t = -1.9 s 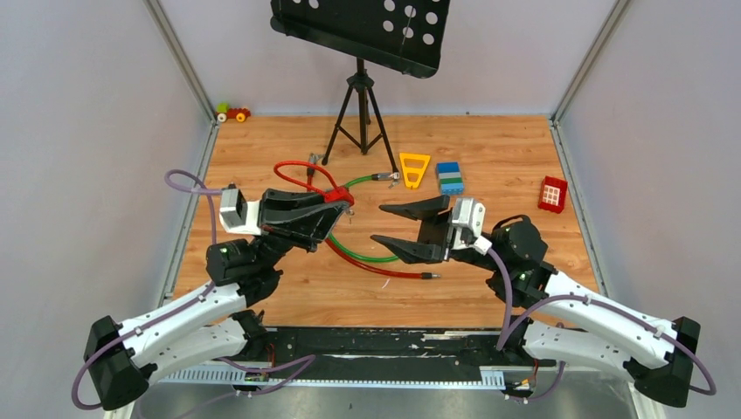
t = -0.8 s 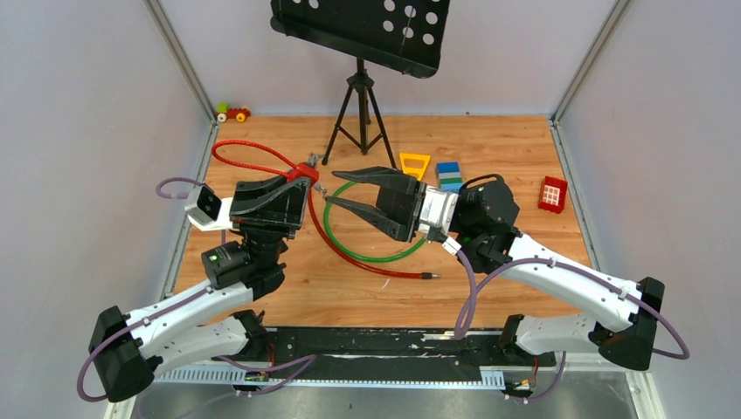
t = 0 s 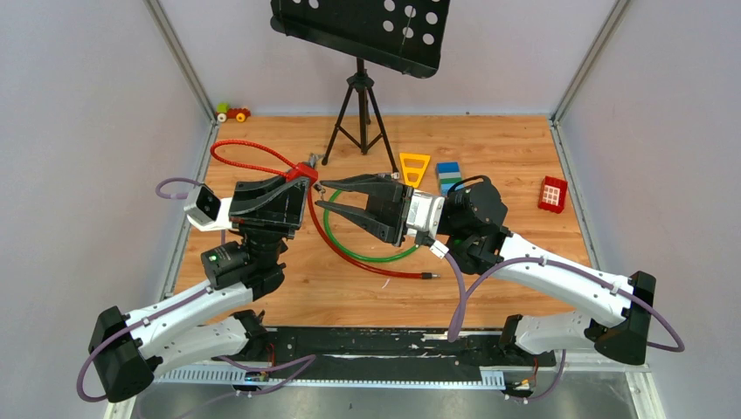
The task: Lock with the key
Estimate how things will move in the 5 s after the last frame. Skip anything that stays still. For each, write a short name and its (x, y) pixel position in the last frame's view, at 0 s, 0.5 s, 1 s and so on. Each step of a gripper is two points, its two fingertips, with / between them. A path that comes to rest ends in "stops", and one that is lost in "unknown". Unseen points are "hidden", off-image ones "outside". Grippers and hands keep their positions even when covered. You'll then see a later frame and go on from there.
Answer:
red cable padlock: (276, 166) (276, 166) (275, 165) (274, 164) (279, 169) (284, 173) (283, 187) (281, 203) (281, 211) (282, 217) (285, 218)
small silver keys: (320, 189) (319, 189) (318, 189) (318, 187) (322, 189) (325, 191) (326, 204) (326, 219) (326, 228) (325, 234) (327, 235)
robot's left gripper: (304, 169)/(304, 173) (306, 169)/(305, 174) (305, 170)/(305, 174) (304, 168)/(303, 173) (303, 171)/(303, 176) (311, 174)/(311, 179) (310, 190)/(310, 196) (311, 205)/(310, 212) (311, 215)/(310, 222) stops
robot's right gripper: (315, 201)/(319, 185) (313, 197)/(315, 184) (313, 190)/(314, 183) (313, 185)/(314, 181) (313, 182)/(314, 178) (322, 184)/(323, 177) (346, 189)/(348, 171) (341, 191)/(343, 167) (341, 220)/(335, 189) (326, 211)/(320, 192) (330, 214)/(322, 198)

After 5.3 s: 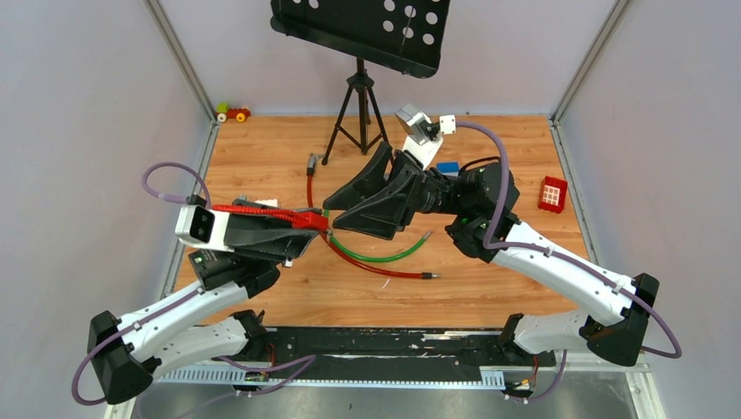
red cable padlock: (287, 216) (289, 212) (290, 208) (292, 204) (295, 197) (293, 202) (296, 209) stops
small silver keys: (330, 234) (330, 230) (330, 226) (331, 223) (335, 219) (333, 224) (334, 229) stops
robot's left gripper: (315, 218)/(314, 225) (321, 213)/(320, 220) (322, 210)/(321, 217) (320, 206)/(319, 213) (322, 201)/(322, 208) (321, 205)/(320, 212) (324, 212)/(323, 219) stops
robot's right gripper: (333, 219)/(323, 202) (330, 222)/(323, 210) (329, 220)/(326, 217) (328, 214)/(326, 210) (338, 198)/(338, 196) (339, 200)/(340, 184) (343, 226)/(339, 200) (332, 221)/(329, 206) (332, 219)/(331, 210) (333, 223)/(330, 213) (332, 221)/(331, 218)

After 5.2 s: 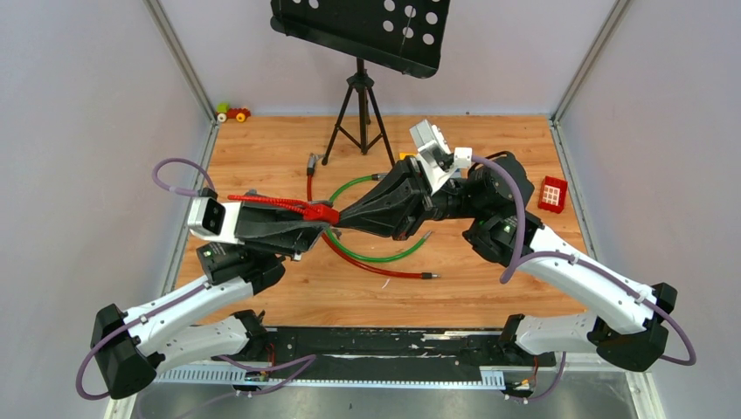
red cable padlock: (300, 209) (297, 213) (295, 221) (292, 229) (290, 237) (288, 245) (285, 253) (283, 261) (280, 269) (278, 277) (276, 285)
small silver keys: (338, 231) (335, 232) (333, 236) (331, 240) (328, 244) (326, 248) (323, 252) (321, 256) (319, 261) (316, 265) (314, 269)
robot's left gripper: (327, 211)/(326, 218) (327, 209)/(326, 216) (327, 209)/(326, 215) (328, 205)/(327, 212) (330, 206)/(329, 212) (341, 211)/(340, 217) (349, 200)/(348, 207) (340, 198)/(340, 204) (334, 190)/(334, 196) (346, 195)/(346, 201) (335, 202)/(334, 209)
robot's right gripper: (333, 220)/(332, 218) (332, 227)/(329, 207) (329, 222)/(328, 220) (331, 217)/(331, 215) (333, 218)/(332, 217) (341, 224)/(341, 223) (349, 211)/(350, 209) (341, 208)/(342, 206) (337, 199)/(338, 198) (351, 212)/(352, 210) (351, 228)/(360, 212)

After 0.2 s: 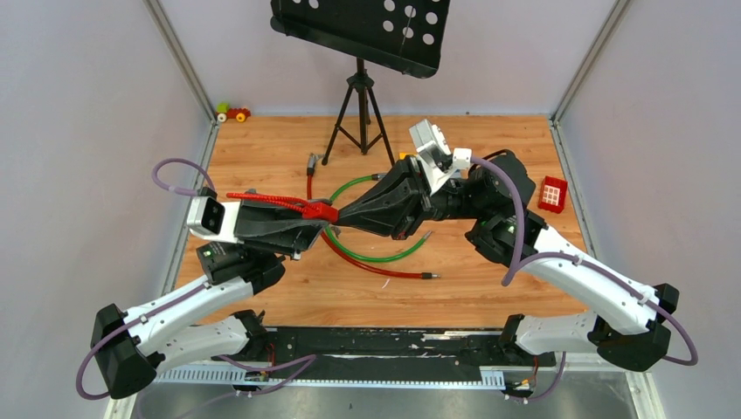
red cable padlock: (299, 207) (296, 215) (294, 223) (292, 231) (289, 239) (287, 248) (284, 256) (282, 264) (280, 272) (277, 280) (275, 288)
small silver keys: (337, 229) (335, 233) (332, 237) (330, 241) (327, 246) (325, 250) (323, 254) (320, 258) (318, 262) (316, 266) (313, 270)
robot's left gripper: (326, 209)/(325, 216) (327, 209)/(326, 216) (327, 209)/(326, 215) (329, 205)/(328, 211) (335, 208)/(334, 215) (346, 209)/(345, 215) (347, 199)/(346, 205) (338, 196)/(338, 202) (334, 189)/(333, 195) (351, 198)/(351, 203) (316, 208)/(316, 215)
robot's right gripper: (332, 216)/(332, 215) (331, 224)/(329, 212) (329, 221)/(328, 220) (332, 216)/(331, 215) (336, 222)/(336, 221) (346, 221)/(346, 219) (347, 210)/(348, 208) (340, 205)/(341, 203) (337, 198)/(338, 197) (355, 214)/(356, 213) (344, 239)/(357, 213)

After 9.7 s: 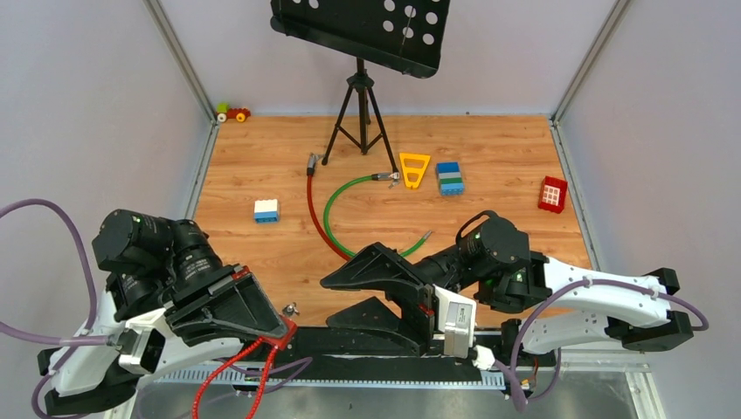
red cable padlock: (252, 365) (263, 355) (275, 345) (286, 335) (297, 326) (308, 316) (319, 306) (330, 297) (341, 287) (352, 277) (364, 267)
small silver keys: (291, 309) (297, 305) (303, 302) (309, 298) (315, 295) (321, 291) (327, 287) (333, 284) (339, 280) (345, 276) (352, 273)
robot's left gripper: (289, 336)/(289, 339) (358, 274)/(357, 280) (365, 251)/(365, 257) (368, 225)/(369, 231) (376, 225)/(377, 228) (384, 238)/(385, 241) (387, 252)/(387, 255) (387, 261)/(386, 264) (388, 247)/(385, 275) (314, 222)/(323, 273) (331, 220)/(346, 272)
robot's right gripper: (327, 322)/(321, 288) (347, 283)/(345, 252) (365, 267)/(366, 236) (384, 243)/(387, 215) (383, 235)/(379, 217) (382, 231)/(373, 225) (377, 232)/(369, 230) (373, 234)/(372, 234) (369, 236)/(368, 236) (380, 231)/(380, 230) (363, 243)/(363, 240)

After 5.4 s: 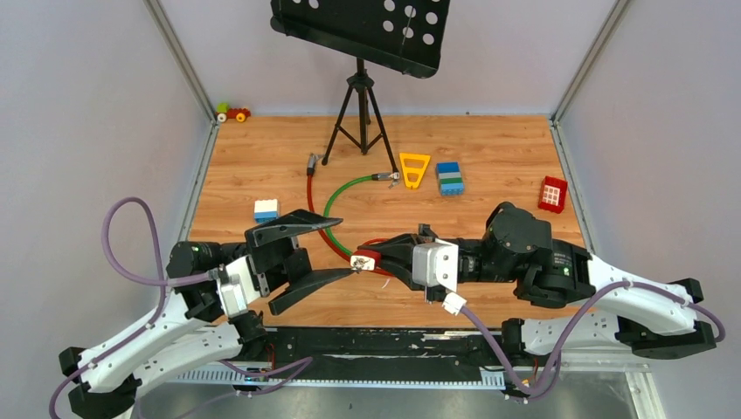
red cable padlock: (373, 259) (368, 262) (363, 266) (358, 267) (355, 266) (353, 264) (344, 238) (337, 221) (333, 213) (328, 205) (324, 198)
small silver keys: (357, 270) (353, 274) (349, 278) (344, 280) (342, 280) (344, 277) (352, 254) (355, 239) (355, 232) (355, 225) (355, 218)
robot's left gripper: (345, 224)/(354, 269) (351, 242)/(354, 271) (355, 248)/(356, 274) (356, 249)/(356, 282) (358, 262)/(357, 274) (358, 267)/(358, 271) (361, 249)/(362, 253) (355, 212)/(356, 215) (351, 199)/(352, 201) stops
robot's right gripper: (356, 254)/(356, 251) (348, 259)/(348, 256) (344, 265)/(344, 262) (337, 267)/(337, 264) (335, 266)/(335, 263) (343, 275)/(343, 246) (380, 260)/(384, 230) (371, 231)/(380, 208) (379, 206)/(393, 193) (369, 189)/(374, 190) (358, 199)/(360, 200)

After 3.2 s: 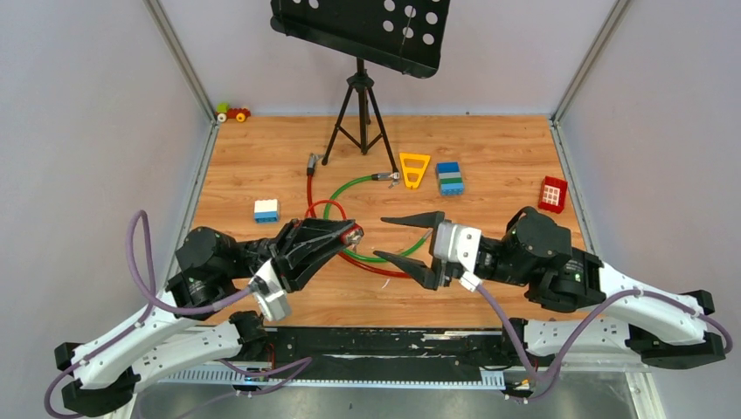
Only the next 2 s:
red cable padlock: (339, 226) (335, 218) (331, 210) (327, 202) (322, 194)
small silver keys: (355, 243) (355, 236) (355, 229) (355, 222) (355, 215)
robot's left gripper: (359, 230)/(360, 234) (354, 205)/(355, 208) (351, 200)/(352, 201) stops
robot's right gripper: (373, 251)/(379, 222) (380, 221)/(393, 200) (376, 190)/(385, 186) (361, 196)/(364, 196) (356, 200)/(358, 201)

